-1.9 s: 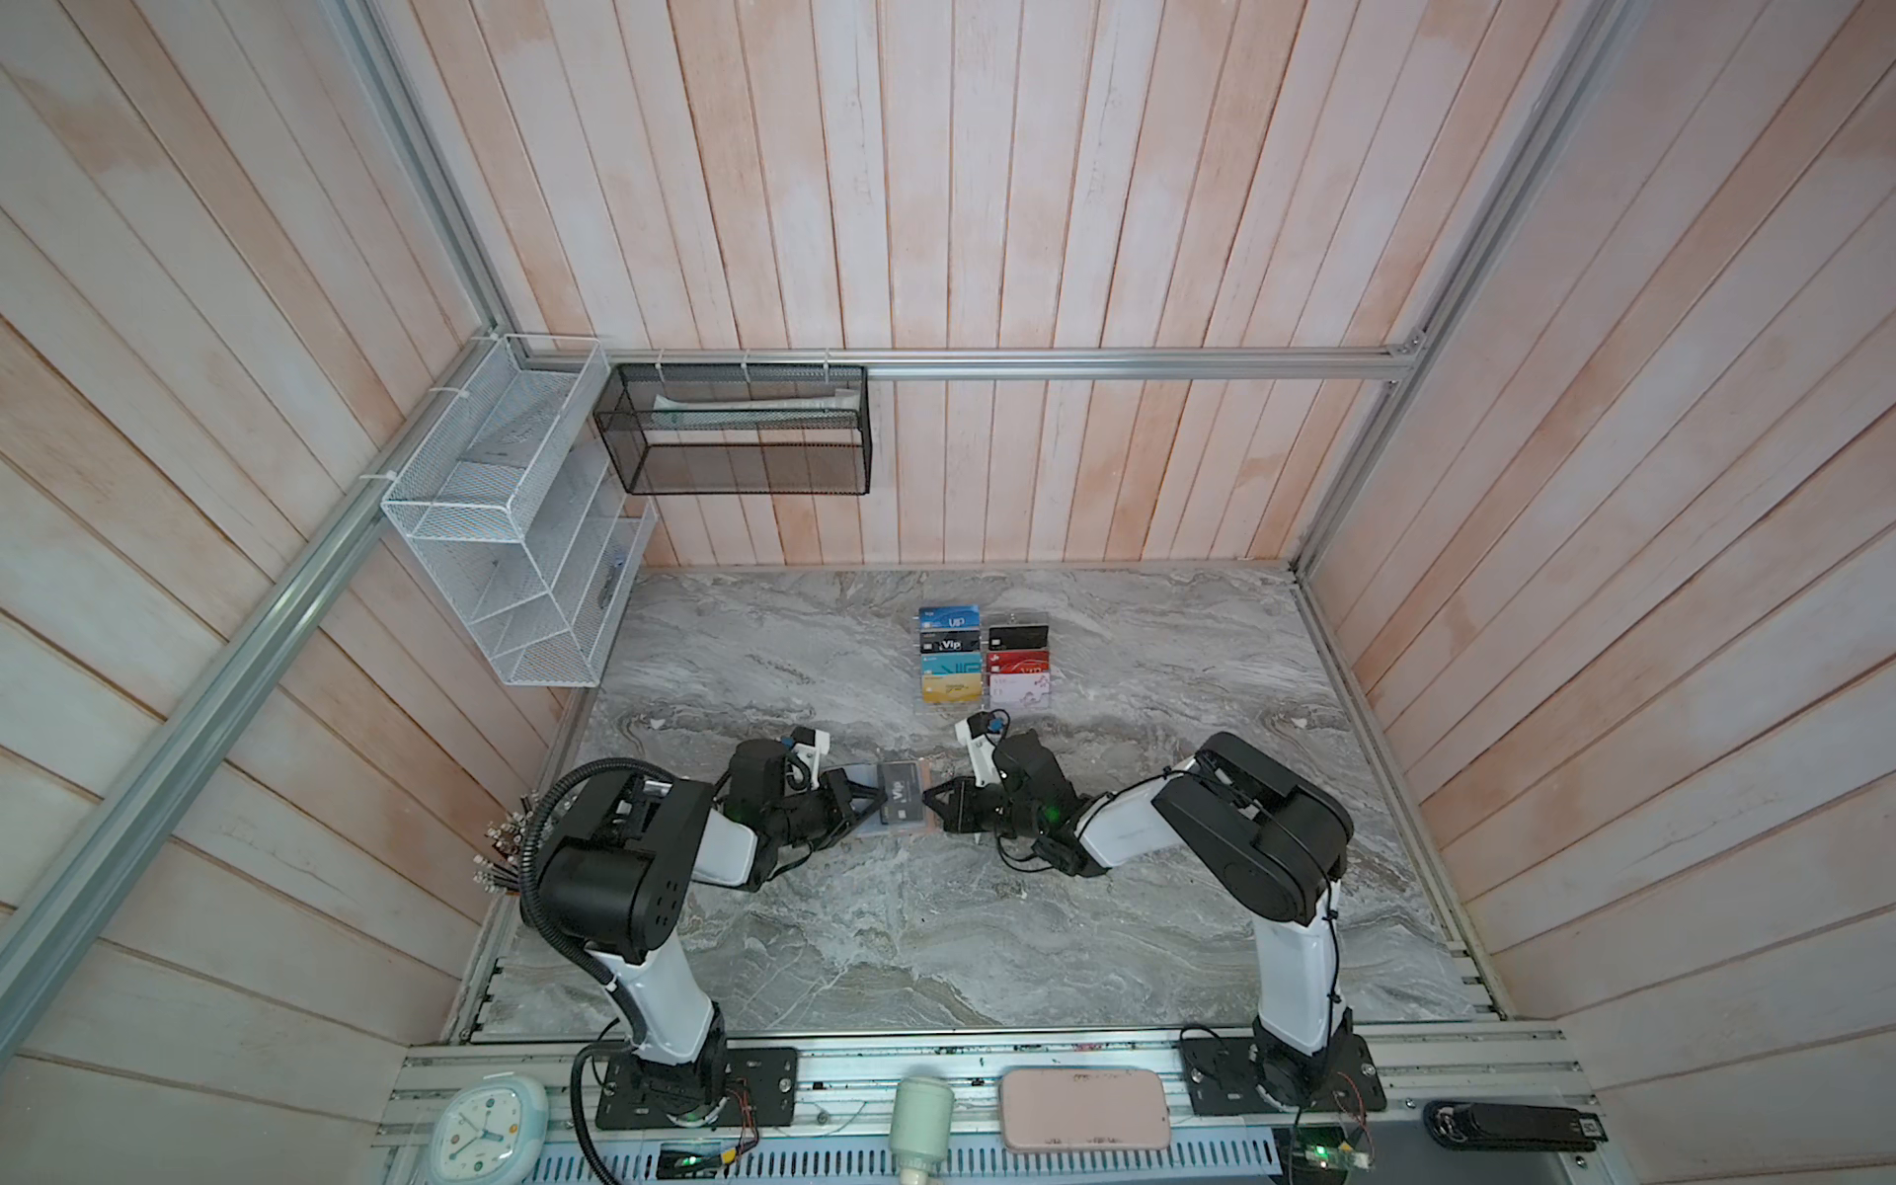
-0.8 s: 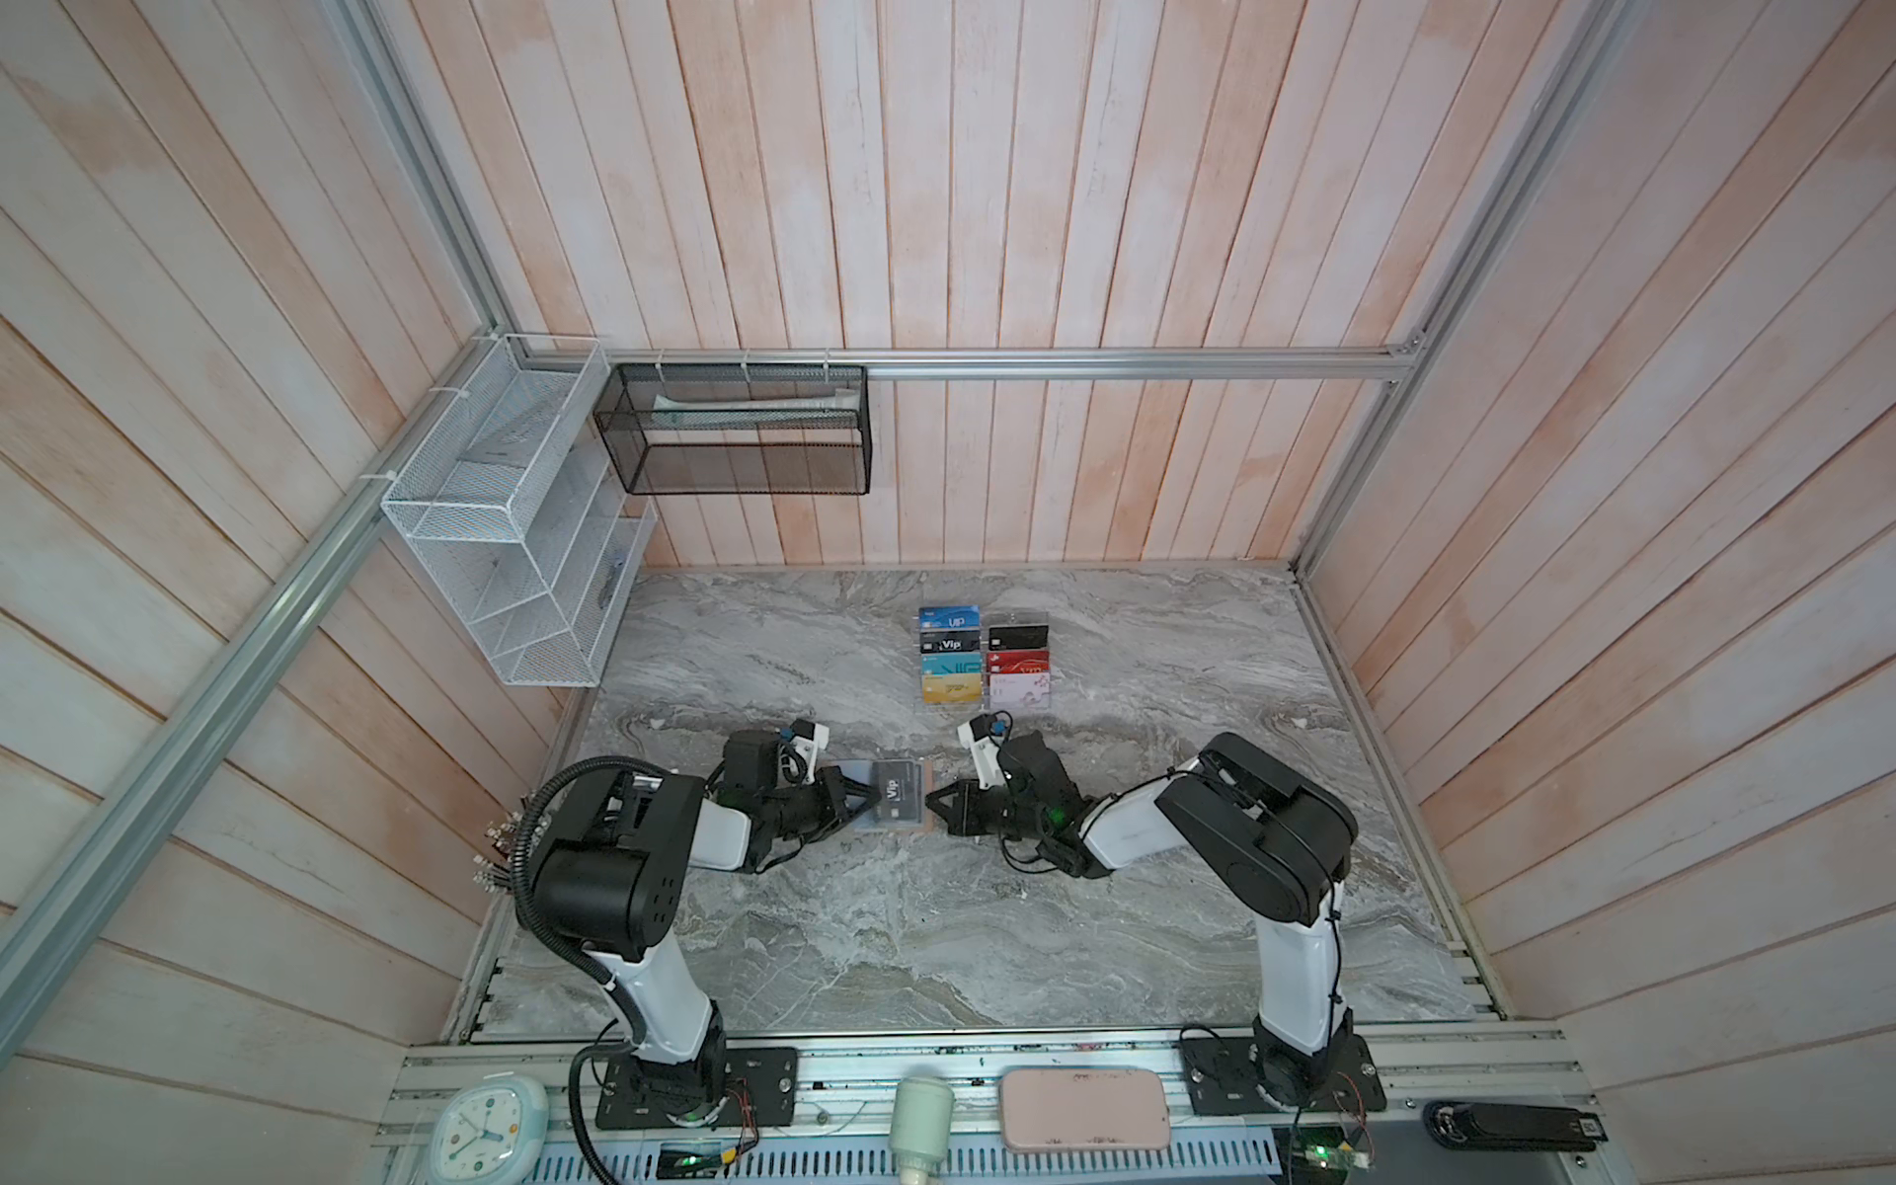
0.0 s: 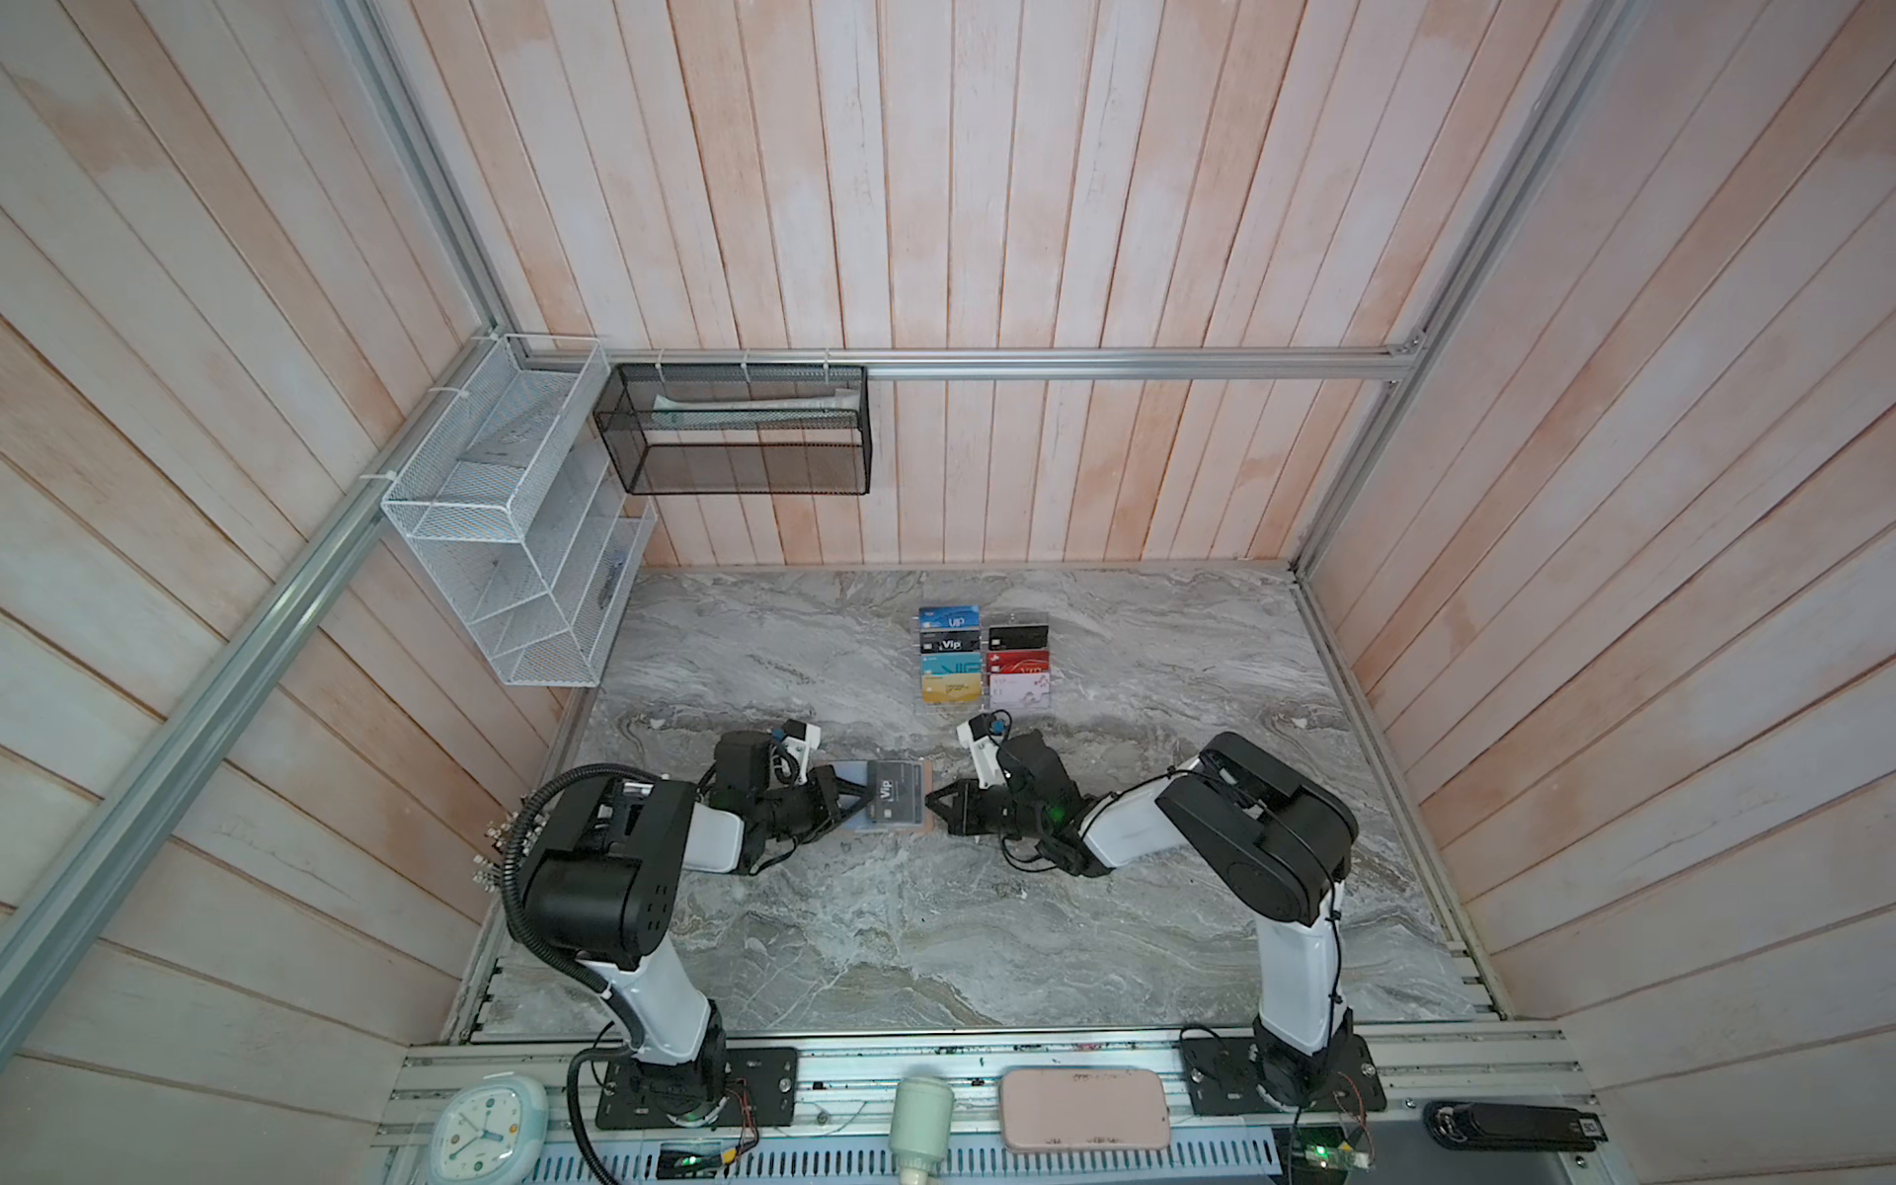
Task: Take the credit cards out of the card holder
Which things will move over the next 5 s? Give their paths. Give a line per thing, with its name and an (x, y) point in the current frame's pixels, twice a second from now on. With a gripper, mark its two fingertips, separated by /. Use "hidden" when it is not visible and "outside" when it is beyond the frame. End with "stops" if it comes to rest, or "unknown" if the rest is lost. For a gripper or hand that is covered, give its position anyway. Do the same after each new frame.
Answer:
black credit card: (886, 788) (880, 788) (862, 782) (858, 763) (865, 735) (886, 688) (907, 671) (918, 670) (922, 659) stops
robot's left gripper: (871, 795)/(871, 795) (868, 794)/(869, 793) (851, 787)/(852, 787) (846, 783)/(847, 783) (855, 749)/(855, 748) (884, 680)/(885, 680) (923, 656)/(924, 657) (940, 642)/(941, 643) stops
robot's right gripper: (930, 802)/(930, 802) (930, 802)/(930, 802) (932, 804)/(934, 804) (934, 807)/(948, 806) (938, 790)/(977, 785) (1013, 750)/(1068, 750) (1049, 727)/(1106, 729) (1057, 710)/(1112, 716) (1052, 670)/(1106, 675) stops

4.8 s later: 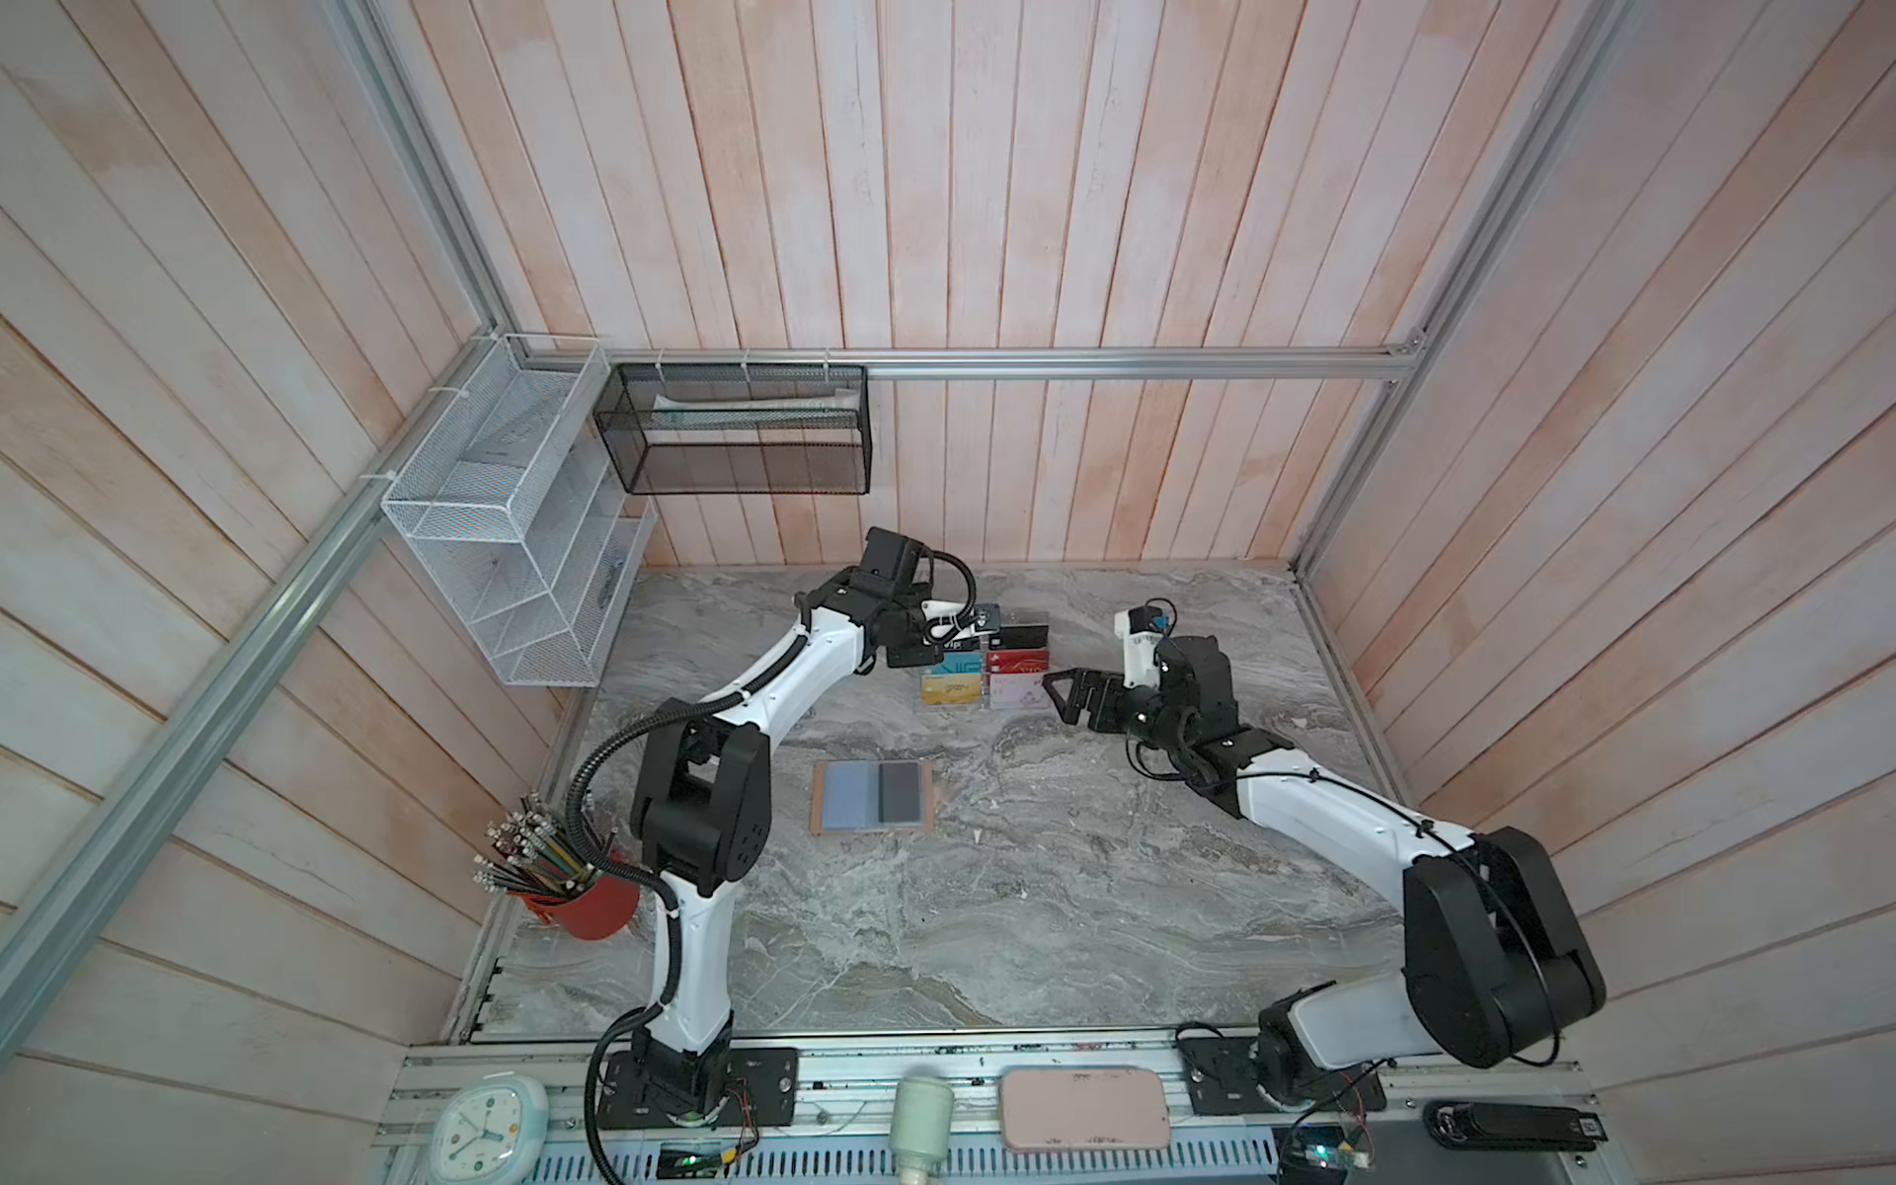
black credit card: (915, 652) (918, 657) (918, 658) (920, 656) (924, 653) (930, 648) (936, 644) (944, 641) stops
robot's left gripper: (943, 631)/(943, 632) (945, 638)/(945, 639) (945, 645)/(945, 646) (947, 637)/(947, 638) (947, 633)/(947, 636) (951, 622)/(951, 629) (947, 580)/(961, 619) (892, 511)/(955, 556) (871, 612)/(927, 608) (839, 695)/(875, 663) (863, 671)/(891, 633)
robot's right gripper: (1047, 679)/(1100, 684) (1047, 679)/(1099, 684) (1046, 680)/(1097, 684) (1045, 680)/(1096, 685) (1044, 679)/(1095, 684) (1044, 678)/(1094, 682) (1044, 677)/(1094, 682) (1041, 679)/(1091, 683) (1018, 696)/(1066, 695) (948, 746)/(993, 738) (1005, 651)/(1055, 658)

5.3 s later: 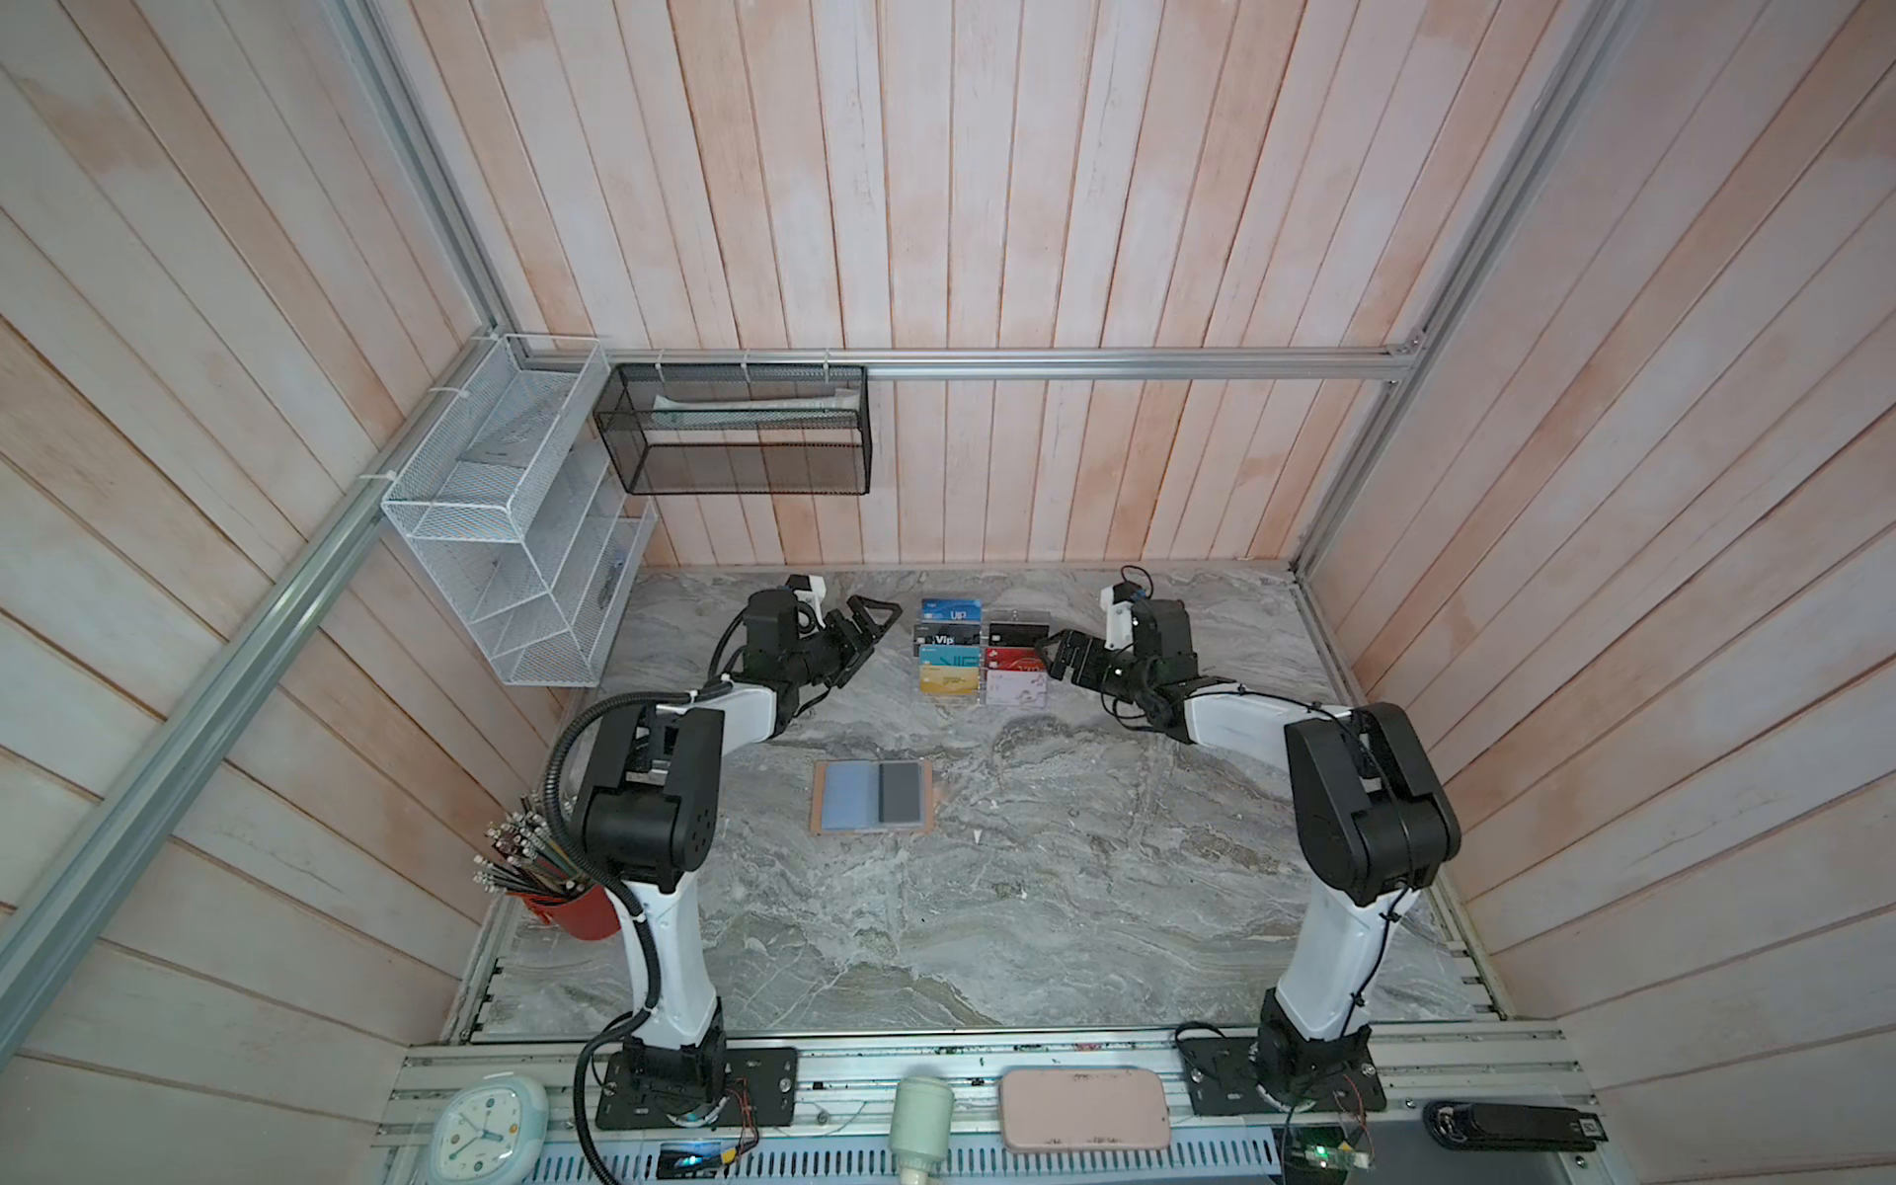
black credit card: (948, 634) (949, 634) (951, 634) (955, 631) (966, 625) (957, 631) (948, 637) (920, 723) stops
robot's left gripper: (873, 645)/(900, 609) (910, 628)/(936, 597) (913, 626)/(938, 595) (917, 626)/(942, 595) (928, 613)/(955, 583) (934, 606)/(963, 578) (972, 598)/(1002, 574) (980, 620)/(1010, 595) (909, 616)/(937, 589) (882, 643)/(903, 610) (882, 659)/(902, 626)
robot's right gripper: (1037, 646)/(1084, 661) (1021, 641)/(1060, 654) (1011, 644)/(1048, 659) (1011, 645)/(1047, 661) (1012, 646)/(1049, 663) (1014, 643)/(1050, 661) (1011, 638)/(1044, 655) (996, 643)/(1025, 658) (1003, 642)/(1041, 652) (972, 619)/(1030, 615) (964, 643)/(1024, 635)

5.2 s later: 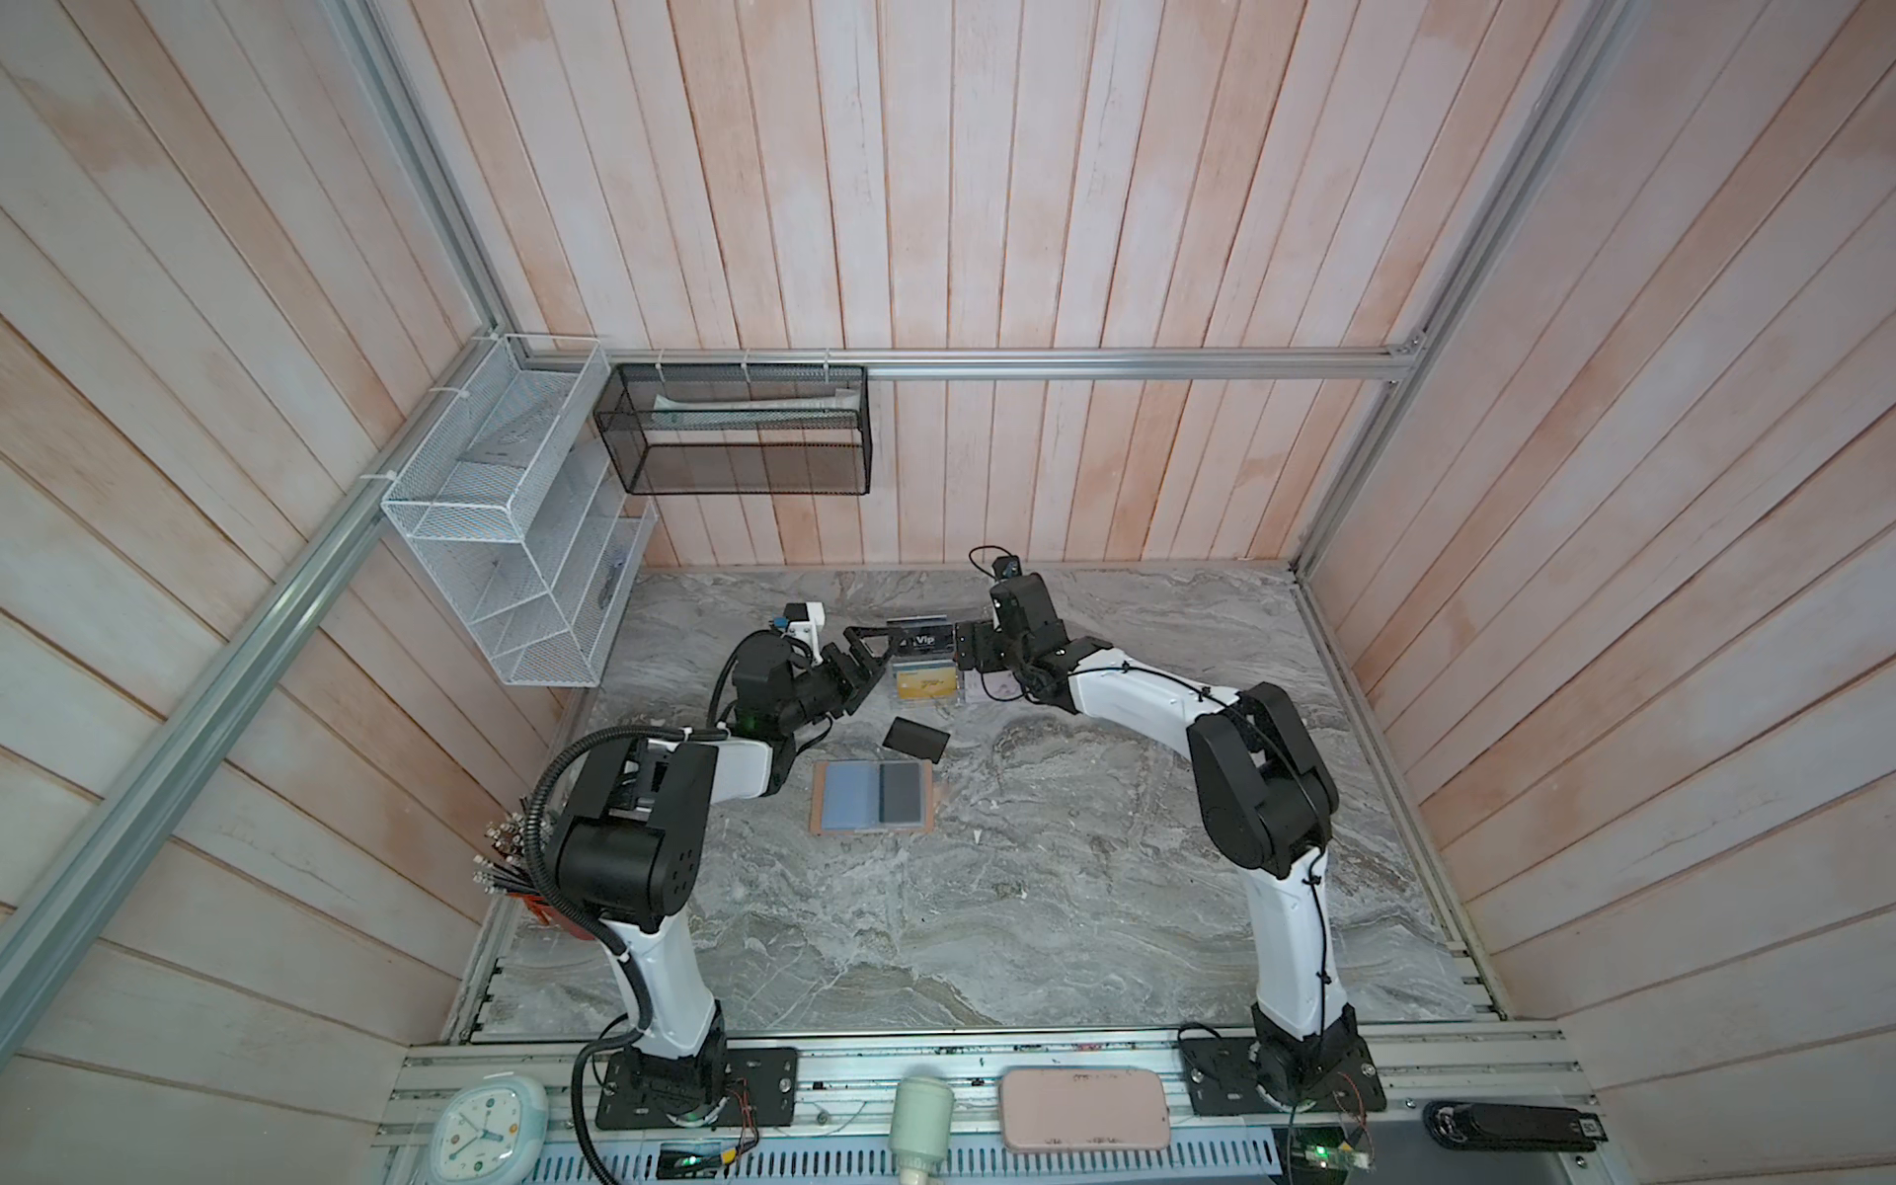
robot's left gripper: (883, 666)/(902, 633) (879, 676)/(897, 642) (878, 675)/(895, 641) (882, 679)/(899, 645) (888, 682)/(905, 648) (906, 675)/(919, 640) (971, 630)/(989, 599) (973, 643)/(1000, 614) stops
robot's right gripper: (960, 634)/(1021, 626) (951, 634)/(1012, 628) (961, 639)/(1023, 633) (972, 647)/(1036, 639) (976, 648)/(1040, 638) (987, 644)/(1047, 641) (1016, 644)/(1066, 650) (1013, 651)/(1057, 658) stops

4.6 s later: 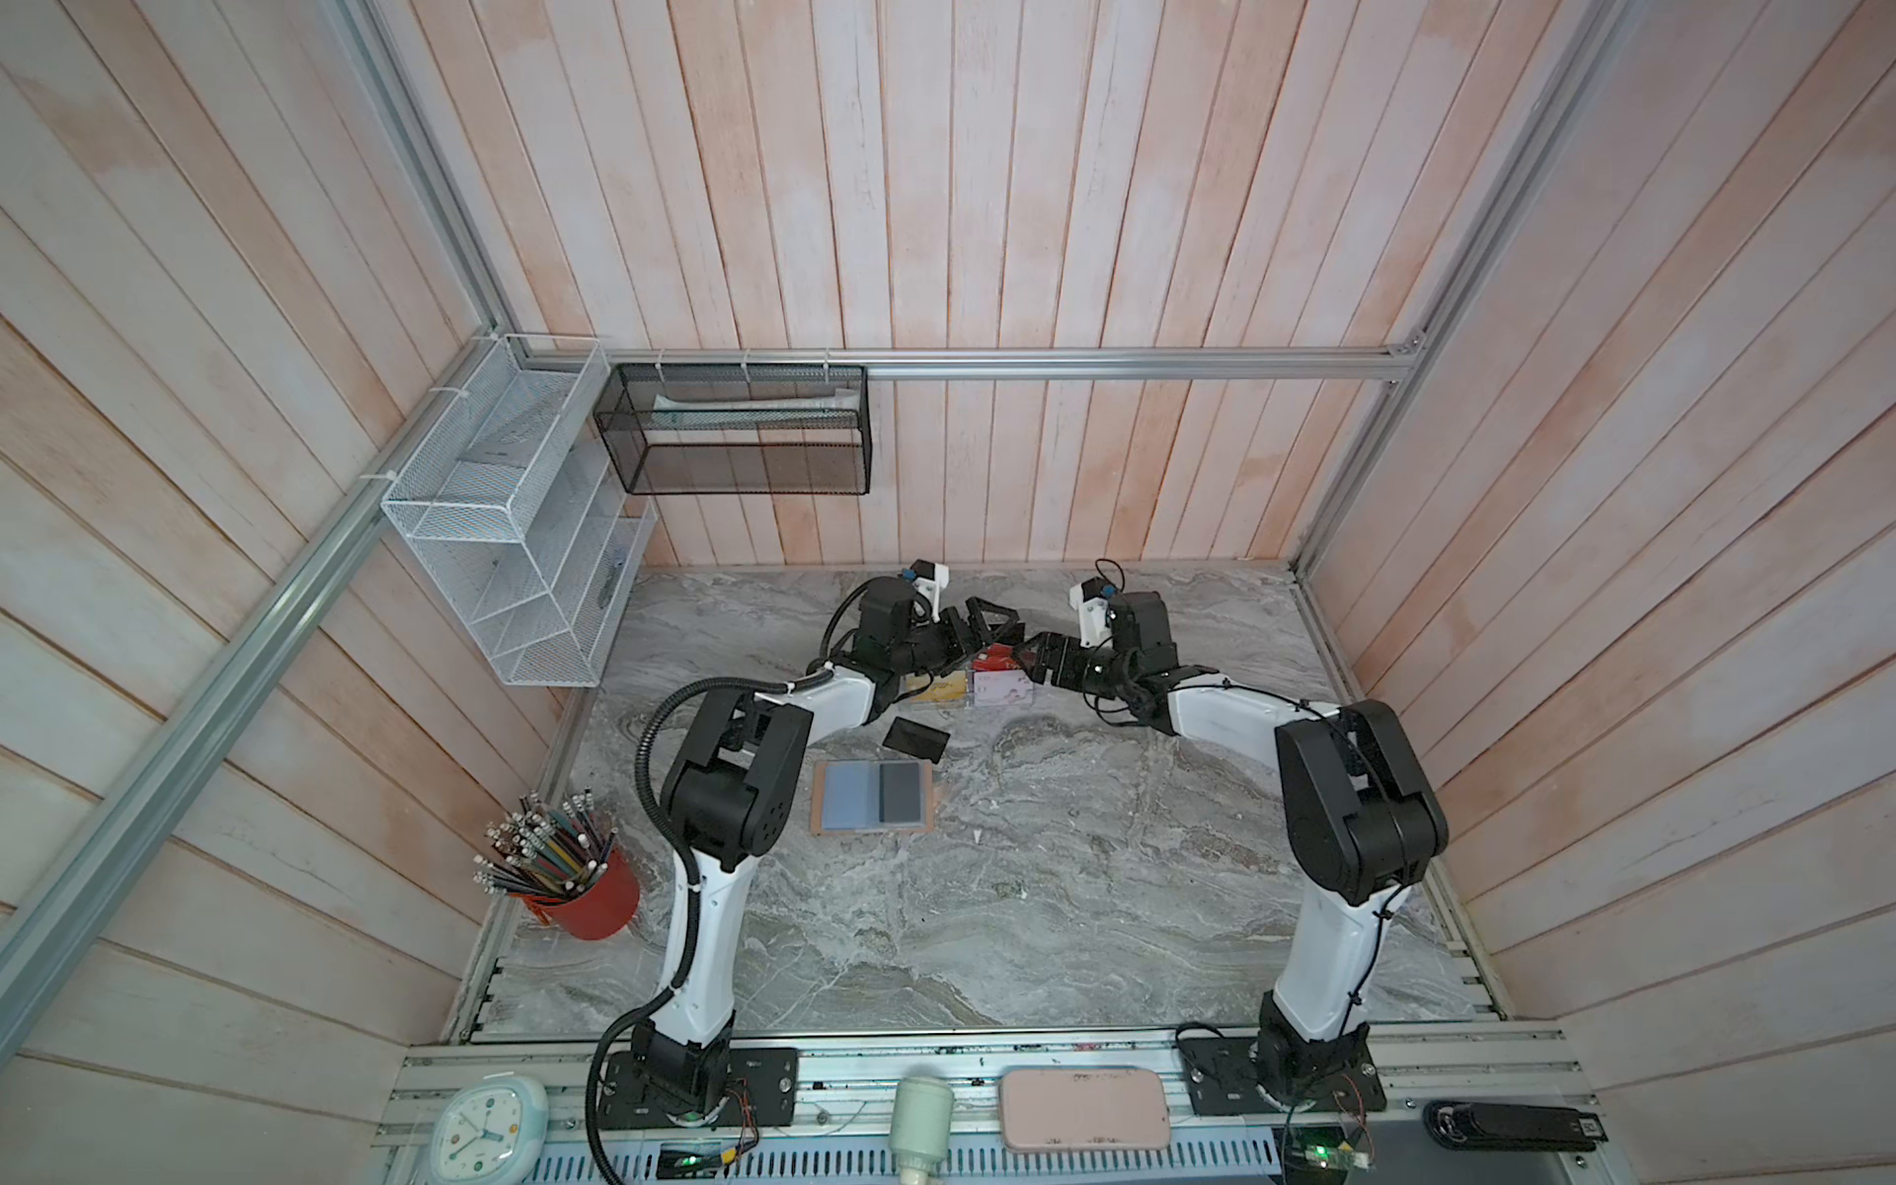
robot's left gripper: (983, 640)/(1017, 615) (977, 644)/(1010, 620) (975, 643)/(1008, 618) (982, 646)/(1015, 619) (972, 618)/(1005, 593) (884, 652)/(918, 626) (889, 719)/(914, 682) (885, 721)/(908, 681) (881, 725)/(902, 684) (882, 727)/(902, 688) (896, 729)/(914, 691)
robot's right gripper: (1014, 652)/(1056, 661) (1012, 652)/(1052, 662) (1012, 652)/(1051, 662) (1013, 664)/(1054, 674) (1012, 664)/(1053, 674) (971, 706)/(1015, 705) (934, 733)/(977, 733) (919, 725)/(960, 725) (903, 729)/(945, 729) (906, 744)/(946, 745) (914, 755)/(953, 758)

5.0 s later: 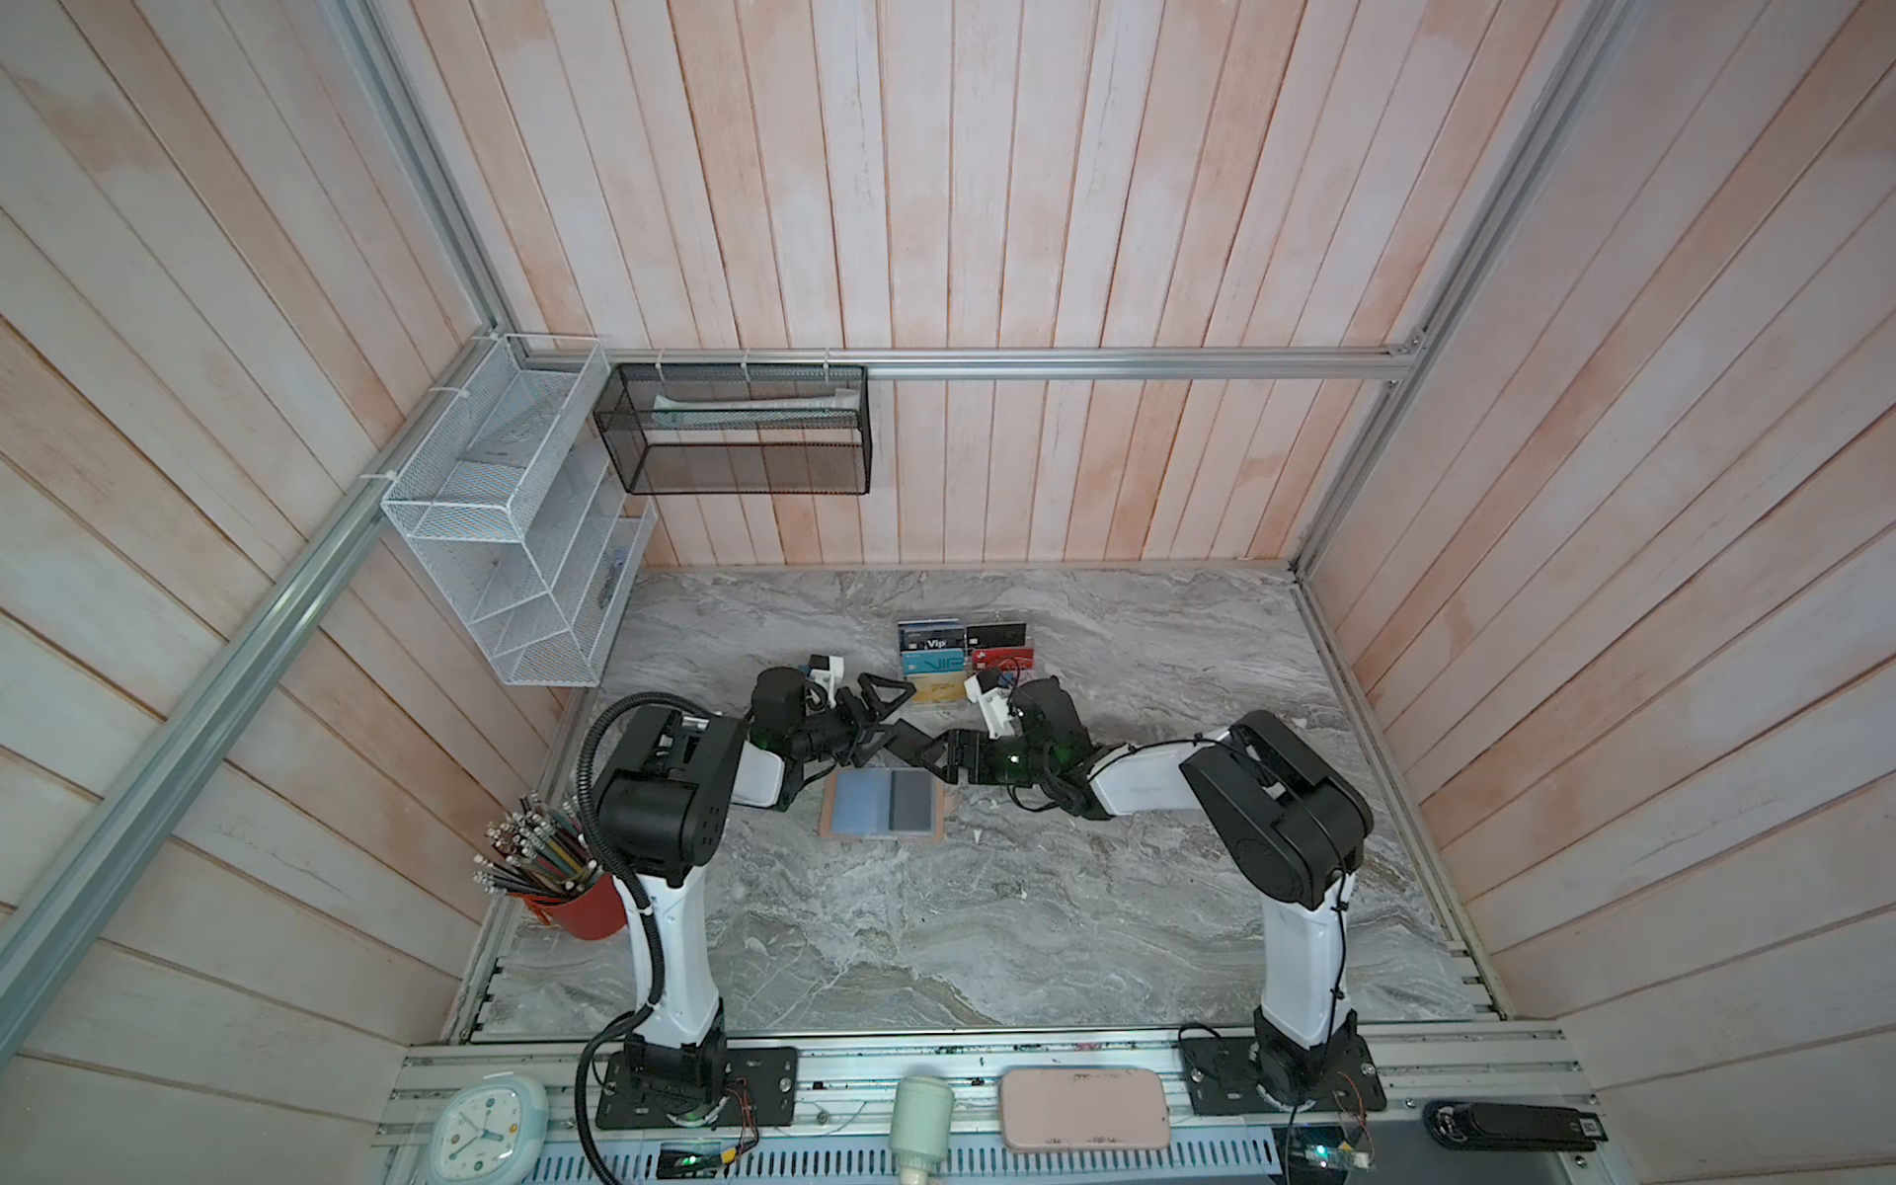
robot's left gripper: (896, 729)/(914, 691) (892, 725)/(912, 685) (875, 778)/(893, 734) (872, 799)/(889, 755) (872, 800)/(887, 760) (872, 799)/(886, 758) (838, 791)/(852, 748) (838, 805)/(853, 760) stops
robot's right gripper: (915, 756)/(953, 758) (927, 751)/(966, 748) (905, 787)/(944, 778) (894, 809)/(934, 802) (888, 811)/(927, 804) (882, 815)/(920, 806) (880, 808)/(918, 797) (874, 814)/(905, 808) stops

